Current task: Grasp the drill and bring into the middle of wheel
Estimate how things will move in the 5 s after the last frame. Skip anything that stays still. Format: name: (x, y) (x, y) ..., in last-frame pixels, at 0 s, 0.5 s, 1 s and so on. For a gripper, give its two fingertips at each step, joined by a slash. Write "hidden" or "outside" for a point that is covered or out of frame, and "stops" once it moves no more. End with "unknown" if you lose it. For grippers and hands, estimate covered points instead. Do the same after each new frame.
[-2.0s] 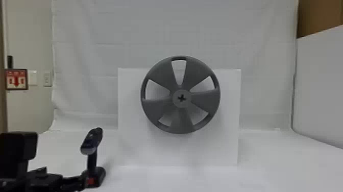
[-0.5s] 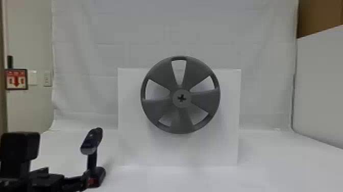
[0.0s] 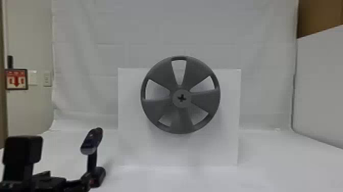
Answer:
dark blue cordless drill: (93, 157) (93, 157) (93, 157) (93, 157) (93, 157) (93, 157) (93, 157) (93, 157) (96, 157) (96, 156) (88, 143)
robot's left gripper: (54, 173)/(91, 175) (68, 169)/(101, 170) (80, 163)/(112, 163) (82, 159)/(114, 158) (83, 158)/(114, 157) (83, 157)/(113, 155) (84, 157)/(114, 156) (89, 155)/(109, 154) (95, 157)/(103, 157) (94, 156)/(101, 156) (86, 143)/(94, 142)

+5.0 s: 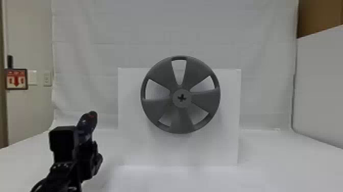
dark blue cordless drill: (88, 143) (101, 133) (135, 129) (160, 130) (164, 134) (167, 135) (166, 134) stops
robot's left gripper: (86, 143)/(94, 142) (102, 131)/(110, 131) (137, 127)/(146, 129) (163, 128)/(172, 131) (171, 136)/(180, 139) (165, 134)/(173, 136) (164, 133)/(172, 135) (163, 130)/(171, 132) stops

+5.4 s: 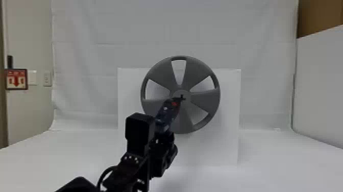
dark blue cordless drill: (165, 131) (152, 139) (139, 147) (125, 155) (124, 159) (124, 162) stops
robot's left gripper: (165, 130)/(173, 133) (158, 133)/(166, 135) (127, 145)/(136, 146) (124, 153)/(132, 154) (123, 158)/(130, 158) (123, 158)/(130, 158) (110, 157)/(137, 157) (109, 156)/(140, 159) (107, 159)/(130, 168) (86, 159)/(106, 168) (55, 146)/(83, 149)

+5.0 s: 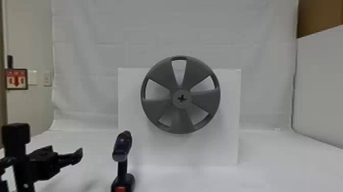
robot's left gripper: (55, 146)/(83, 149) (53, 142)/(84, 141) (54, 144)/(85, 145) (53, 149)/(84, 150) (50, 147)/(83, 150) (47, 147)/(80, 150) (46, 146)/(79, 150) (43, 147)/(77, 150) stops

